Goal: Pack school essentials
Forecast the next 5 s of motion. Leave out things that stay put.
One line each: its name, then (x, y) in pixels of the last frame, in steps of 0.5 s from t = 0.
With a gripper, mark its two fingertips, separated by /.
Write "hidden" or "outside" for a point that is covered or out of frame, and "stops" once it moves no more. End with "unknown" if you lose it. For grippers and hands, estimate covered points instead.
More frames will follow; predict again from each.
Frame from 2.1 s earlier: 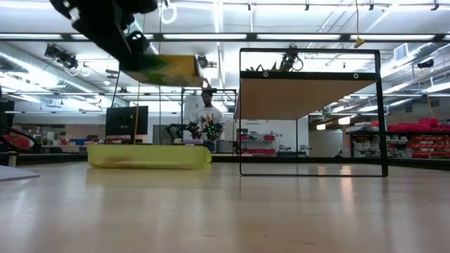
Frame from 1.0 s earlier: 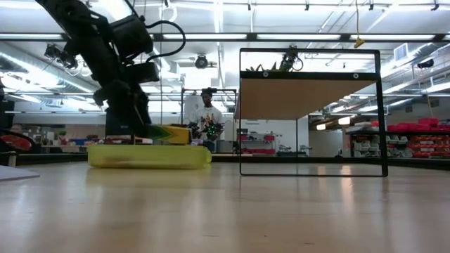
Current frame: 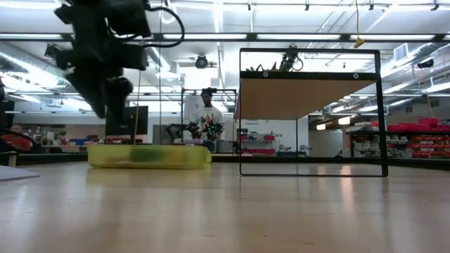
pale lavender notepad: (8, 174) (8, 174) (8, 174) (8, 174) (8, 174) (7, 174) (7, 174) (7, 174) (7, 173) (9, 171) (16, 160)
robot's left gripper: (123, 123)/(106, 118) (51, 122)/outside (9, 154)/outside outside outside outside outside outside outside outside outside

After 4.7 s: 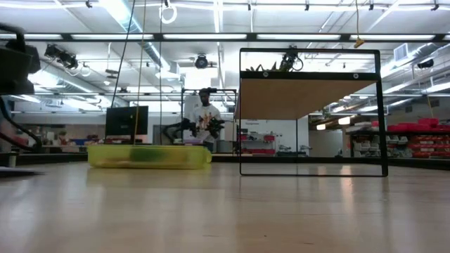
pale lavender notepad: (10, 170) (20, 153) (33, 137) (56, 128) (93, 132) (131, 136) (137, 143) (133, 144) stops
robot's left gripper: outside outside outside (33, 109)/(33, 109) (97, 102)/(97, 102) (135, 117)/(135, 117) (130, 139)/(130, 139) (128, 134)/(123, 139) (135, 99)/(133, 98) (115, 77)/(115, 76) (109, 61)/(109, 61)

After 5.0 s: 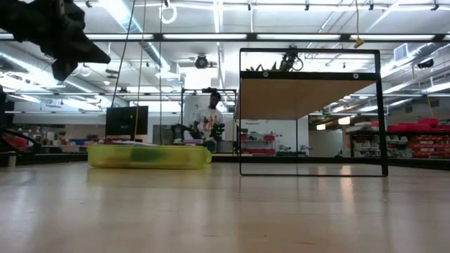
robot's left gripper: (109, 61)/(109, 61) (103, 52)/(103, 52) (111, 56)/(111, 56) (116, 59)/(116, 59) (116, 51)/(116, 51) (117, 50)/(117, 50) (117, 49)/(117, 49) (117, 50)/(117, 49) (117, 46)/(117, 46) (117, 47)/(117, 46) (114, 67)/(114, 66)
robot's right gripper: outside (369, 1)/(369, 10) (377, 13)/(377, 13) (382, 26)/(382, 26) (381, 35)/(381, 35) (378, 32)/(378, 32) outside outside outside outside outside

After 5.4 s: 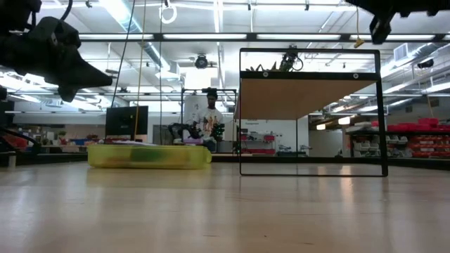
robot's left gripper: (111, 83)/(110, 81) (112, 77)/(112, 76) (110, 55)/(109, 54) (108, 58)/(106, 56) (105, 56)/(102, 53) (104, 56)/(102, 54) (104, 55)/(102, 53) (105, 53)/(103, 51) stops
robot's right gripper: outside (335, 40)/(335, 41) (337, 48)/(337, 48) (337, 64)/(337, 64) (341, 63)/(341, 63) (341, 56)/(341, 56) (361, 40)/(361, 40) (361, 41)/(361, 41) (355, 37)/(354, 37) (350, 47)/(350, 47) (349, 48)/(349, 48)

